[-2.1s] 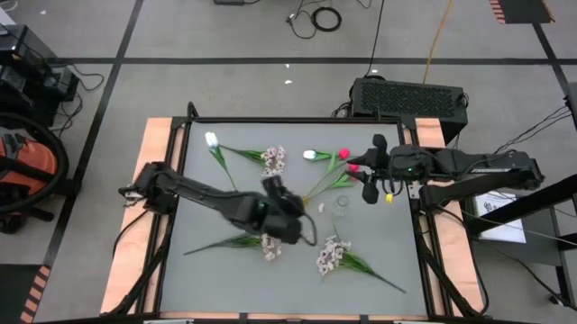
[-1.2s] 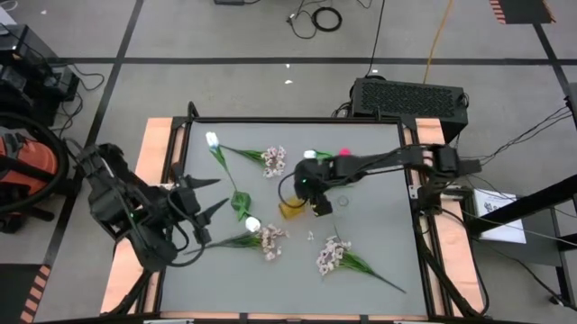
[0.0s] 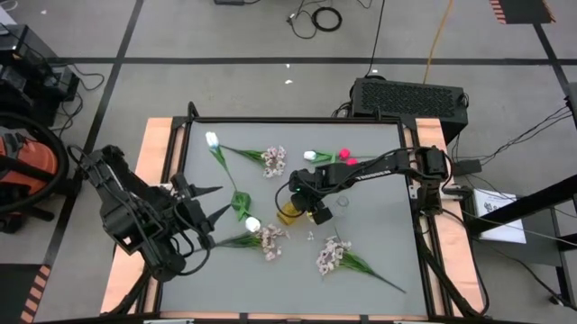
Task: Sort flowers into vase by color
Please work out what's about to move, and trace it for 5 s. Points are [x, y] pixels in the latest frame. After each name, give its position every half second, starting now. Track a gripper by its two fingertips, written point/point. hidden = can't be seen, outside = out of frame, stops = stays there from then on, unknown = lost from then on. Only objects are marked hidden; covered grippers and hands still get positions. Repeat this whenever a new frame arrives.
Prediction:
robot's left gripper: [223, 187]/[231, 204] [223, 187]/[231, 204] [225, 189]/[233, 206] [225, 189]/[233, 206] [227, 190]/[235, 207] [242, 210]/[250, 226] [254, 218]/[261, 234] [266, 257]/[269, 275] [291, 268]/[294, 285] [286, 283]/[290, 299] [278, 277]/[283, 293]
robot's right gripper: [304, 207]/[301, 200] [305, 208]/[302, 202] [308, 213]/[303, 201] [302, 221]/[298, 209] [301, 217]/[299, 213] [306, 217]/[304, 212] [311, 217]/[308, 207] [314, 214]/[312, 202] [318, 216]/[317, 204] [322, 222]/[320, 209] [332, 235]/[328, 222]

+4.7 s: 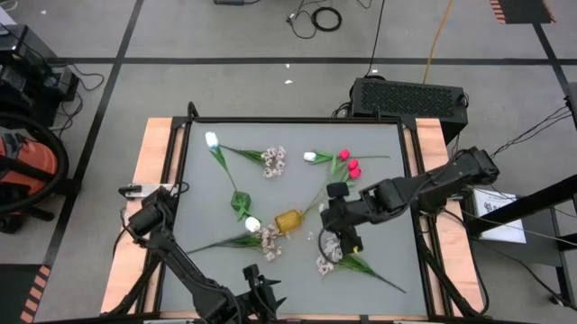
pale pink blossom sprig: [245, 242] [245, 242] [245, 242] [245, 242] [245, 242] [245, 242] [245, 242] [245, 242] [247, 244] [251, 258] [245, 259]
robot's left gripper: [281, 282]/[286, 298] [273, 267]/[279, 281] [256, 270]/[262, 282] [253, 257]/[257, 264] [250, 245]/[255, 251] [247, 245]/[249, 249] [226, 241]/[230, 249] [234, 236]/[236, 245] [241, 244]/[241, 244] [245, 262]/[245, 263] [231, 260]/[234, 270]
robot's right gripper: [328, 229]/[326, 217] [332, 235]/[328, 222] [332, 235]/[328, 222] [331, 235]/[328, 222] [332, 235]/[328, 222] [332, 235]/[329, 222] [334, 235]/[330, 222] [334, 235]/[330, 222] [334, 235]/[330, 222] [335, 237]/[331, 224] [333, 247]/[328, 234]

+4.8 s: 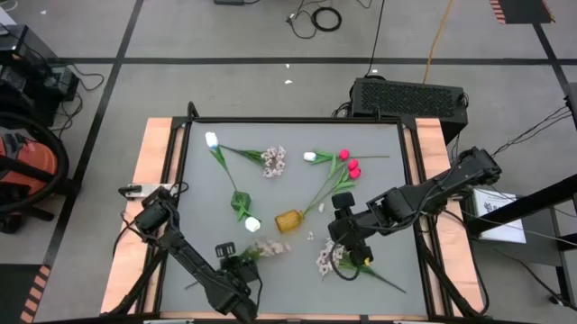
robot's left gripper: [235, 260]/[236, 266] [237, 277]/[239, 289] [296, 265]/[298, 278] [300, 231]/[304, 245] [286, 245]/[292, 262] [253, 246]/[264, 260] [262, 237]/[273, 251] [281, 252]/[289, 269] [252, 265]/[261, 283] stops
robot's right gripper: [336, 241]/[332, 228] [329, 262]/[323, 250] [335, 248]/[332, 242] [344, 248]/[342, 242] [347, 250]/[345, 244] [346, 250]/[344, 245] [342, 252]/[340, 247] [319, 236]/[318, 231] [304, 227]/[300, 211] [295, 228]/[290, 210] [294, 229]/[288, 210]

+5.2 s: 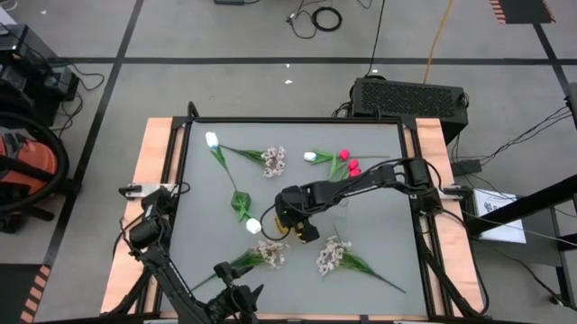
yellow glass vase: [289, 221] [289, 221] [295, 217] [301, 212] [302, 208] [302, 205] [301, 205] [304, 201] [302, 200] [300, 202] [296, 207]
red tulip: [325, 181] [325, 181] [327, 180] [328, 177] [328, 175] [327, 173] [325, 166] [327, 152] [323, 150] [320, 150] [309, 161]
red tulip: [329, 186] [329, 186] [331, 185] [334, 182] [335, 178] [335, 174] [329, 164] [329, 151] [326, 149] [323, 149] [312, 160]
red tulip: [330, 191] [330, 191] [333, 190] [337, 187] [337, 183] [337, 177] [331, 168] [331, 157] [328, 156] [325, 156] [314, 164]
robot's left gripper: [253, 266]/[262, 284] [253, 266]/[262, 284] [253, 266]/[263, 283] [257, 261]/[267, 278] [261, 257]/[271, 273] [262, 258]/[272, 274] [262, 258]/[272, 274] [262, 257]/[272, 274] [262, 257]/[273, 274] stops
robot's right gripper: [296, 230]/[288, 211] [298, 228]/[291, 213] [305, 227]/[298, 211] [316, 217]/[308, 202] [313, 206]/[303, 193] [314, 201]/[301, 191] [311, 199]/[296, 194] [315, 188]/[299, 188] [310, 188]/[294, 189] [308, 191]/[292, 192] [302, 199]/[286, 201]

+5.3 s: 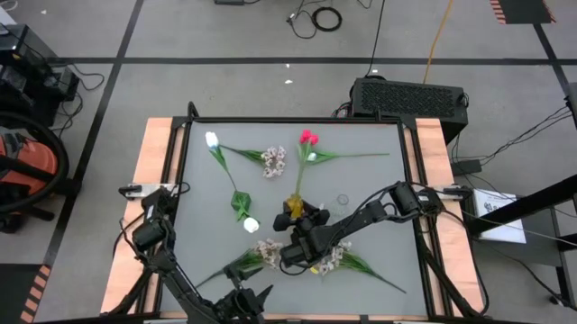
yellow glass vase: [294, 209] [289, 213] [284, 217] [280, 220] [286, 221] [287, 222] [289, 223] [290, 223] [292, 222] stops
red tulip: [305, 170] [305, 173] [305, 176] [305, 178] [307, 178] [307, 179] [307, 179] [307, 179] [307, 179] [301, 177] [293, 175]
robot's left gripper: [263, 267]/[272, 284] [262, 268]/[271, 285] [261, 269]/[271, 286] [260, 270]/[268, 288] [252, 265]/[260, 282] [248, 272]/[255, 289] [241, 281]/[246, 298] [239, 281]/[245, 298] [239, 281]/[245, 298] [239, 281]/[245, 298] [244, 279]/[251, 296]
robot's right gripper: [301, 200]/[286, 201] [302, 213]/[286, 210] [300, 222]/[287, 209] [285, 235]/[291, 213] [276, 220]/[294, 206] [280, 219]/[301, 212] [280, 220]/[302, 214] [284, 218]/[304, 212] [287, 217]/[302, 213] [284, 216]/[300, 210] [284, 212]/[300, 205]

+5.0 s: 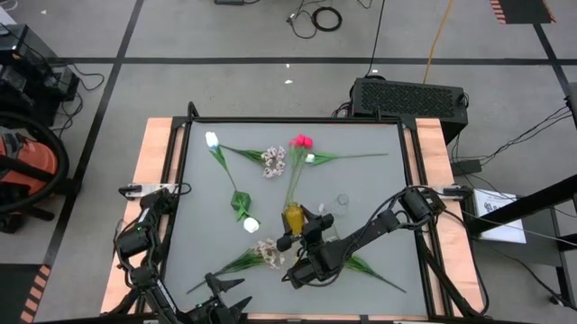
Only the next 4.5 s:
yellow glass vase: [294, 219] [291, 227] [293, 235] [291, 241] [288, 242] [287, 240] [289, 229] [293, 207] [303, 190] [303, 175]
red tulip: [293, 175] [289, 181] [285, 185] [279, 186] [265, 190] [249, 199] [249, 196] [249, 186] stops
robot's left gripper: [244, 279]/[251, 296] [245, 266]/[253, 282] [247, 264]/[256, 280] [244, 262]/[252, 280] [241, 263]/[249, 282] [250, 260]/[257, 279] [231, 243]/[239, 263] [230, 229]/[238, 248] [227, 225]/[235, 244] [229, 220]/[238, 239]
robot's right gripper: [284, 212]/[300, 205] [282, 221]/[297, 214] [283, 233]/[298, 224] [280, 235]/[296, 225] [275, 237]/[290, 226] [276, 237]/[290, 226] [274, 224]/[287, 213] [280, 208]/[284, 197] [310, 203]/[301, 189] [301, 185]/[301, 167]

